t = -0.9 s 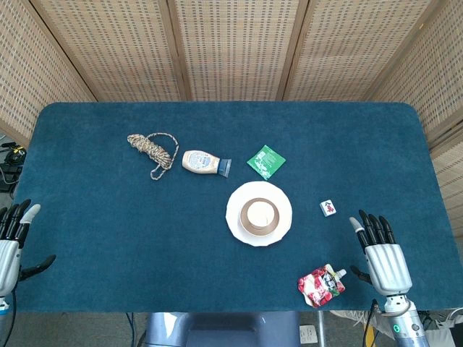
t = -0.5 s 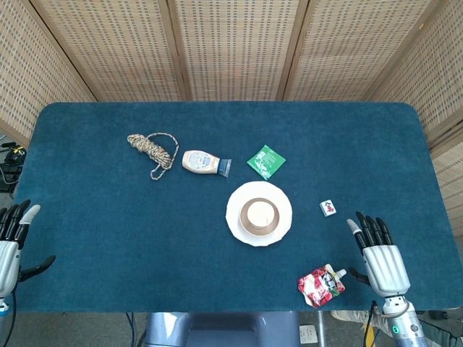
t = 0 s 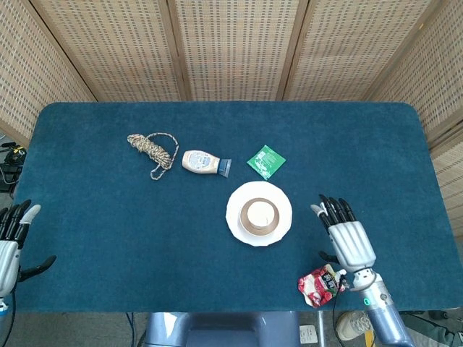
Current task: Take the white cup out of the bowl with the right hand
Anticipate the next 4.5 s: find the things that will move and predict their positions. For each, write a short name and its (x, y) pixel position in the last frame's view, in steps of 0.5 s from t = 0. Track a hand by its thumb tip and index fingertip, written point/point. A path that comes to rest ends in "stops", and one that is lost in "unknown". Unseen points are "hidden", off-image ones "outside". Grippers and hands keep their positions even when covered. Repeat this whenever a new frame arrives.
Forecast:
white paper cup: (260, 215) (260, 215) (260, 215) (259, 218) (259, 210) (301, 190) (327, 189) (332, 193) (334, 190) (336, 189)
left robot hand: (56, 257)/(40, 206) (59, 258)/(46, 207) (60, 258)/(47, 207) (60, 258)/(48, 207) (59, 257)/(46, 206) (62, 258)/(48, 207) (62, 258)/(50, 207) (61, 257)/(48, 205) stops
right robot hand: (320, 252)/(312, 205) (288, 239)/(279, 194) (273, 233)/(265, 194) (266, 230)/(257, 198) (267, 221)/(259, 188) (307, 201)/(305, 167) (331, 201)/(332, 168) (335, 208)/(337, 175) (344, 220)/(348, 177) (349, 228)/(355, 179)

